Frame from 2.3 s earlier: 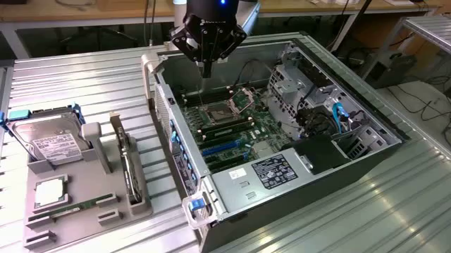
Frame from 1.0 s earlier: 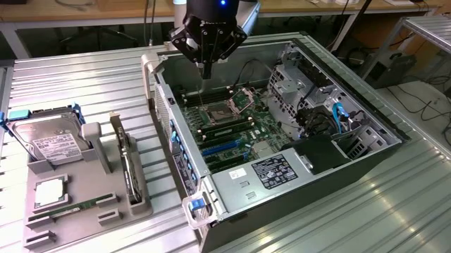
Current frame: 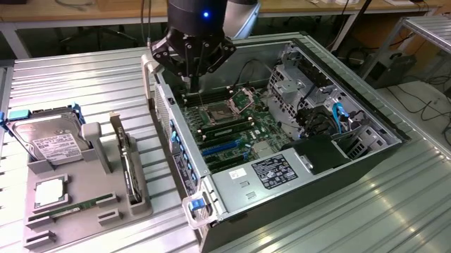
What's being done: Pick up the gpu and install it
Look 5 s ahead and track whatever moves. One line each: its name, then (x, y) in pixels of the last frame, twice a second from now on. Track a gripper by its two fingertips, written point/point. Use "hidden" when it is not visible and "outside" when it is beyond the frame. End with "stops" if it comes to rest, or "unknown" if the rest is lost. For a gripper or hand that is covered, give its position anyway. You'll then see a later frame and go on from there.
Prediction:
gripper: (194, 90)/(194, 90) (179, 98)/(178, 98) (160, 106)/(160, 106) (145, 114)/(144, 114) (123, 125)/(122, 125) (114, 130)/(113, 130) (114, 130)/(113, 130) (114, 130)/(113, 130) (119, 129)/(108, 132) (123, 129)/(104, 133) (127, 136)/(105, 140)

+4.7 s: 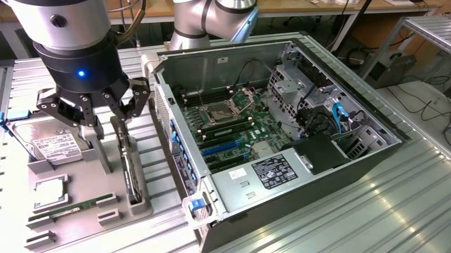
gripper: (126, 132)/(104, 136) (127, 138)/(106, 143) (129, 144)/(108, 148) (130, 149)/(111, 154) (131, 153)/(112, 157) (132, 157)/(113, 161) (134, 160)/(115, 165) (134, 163)/(116, 167) (135, 166)/(117, 170) (137, 168)/(119, 172) (134, 169)/(123, 171)

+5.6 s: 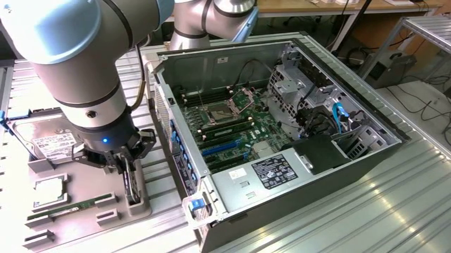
graphics card: (127, 163) (128, 163) (128, 162) (129, 162) (130, 161) (129, 159) (129, 155) (128, 149) (129, 141) (132, 132) (143, 125)
gripper: (133, 169)/(124, 171) (133, 168)/(124, 171) (134, 167)/(125, 170) (135, 166)/(127, 169) (135, 165)/(127, 168) (135, 162)/(126, 165) (135, 157)/(126, 160) (134, 150)/(124, 153) (134, 143)/(124, 146) (138, 133)/(127, 136) (144, 124)/(132, 127)

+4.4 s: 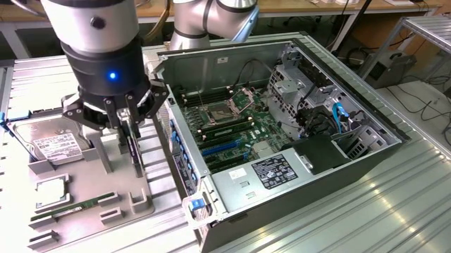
graphics card: (130, 134) (140, 127) (151, 119) (162, 112) (180, 105) (199, 99) (212, 97) (226, 93) (237, 90) (246, 88) (252, 86)
gripper: (136, 136)/(126, 139) (142, 126)/(131, 129) (151, 116)/(140, 119) (165, 104)/(153, 107) (185, 95)/(174, 98) (203, 92)/(192, 94) (217, 90)/(207, 92) (230, 89)/(221, 90) (242, 86)/(233, 88) (250, 84)/(242, 85) (257, 84)/(250, 86)

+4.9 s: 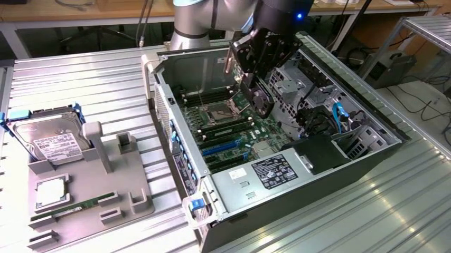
gripper: (256, 84)/(249, 85) (259, 88)/(252, 89) (261, 89)/(254, 90) (261, 89)/(254, 90) (261, 89)/(254, 90) (261, 89)/(254, 90) (260, 89)/(254, 91) stops

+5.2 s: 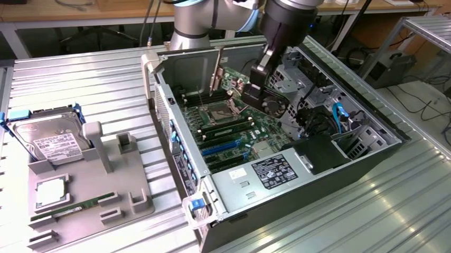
graphics card: (252, 91) (251, 92) (250, 93) (249, 93) (248, 95) (248, 97) (247, 98) (246, 98) (245, 99) (243, 102) (242, 105)
gripper: (258, 90)/(255, 95) (258, 91)/(255, 96) (257, 92)/(256, 97) (256, 93)/(256, 98) (256, 94)/(256, 99) (255, 95)/(257, 100) (255, 95)/(257, 101) (254, 96)/(256, 101) (252, 95)/(256, 101) (251, 96)/(255, 102) (249, 103)/(253, 109)

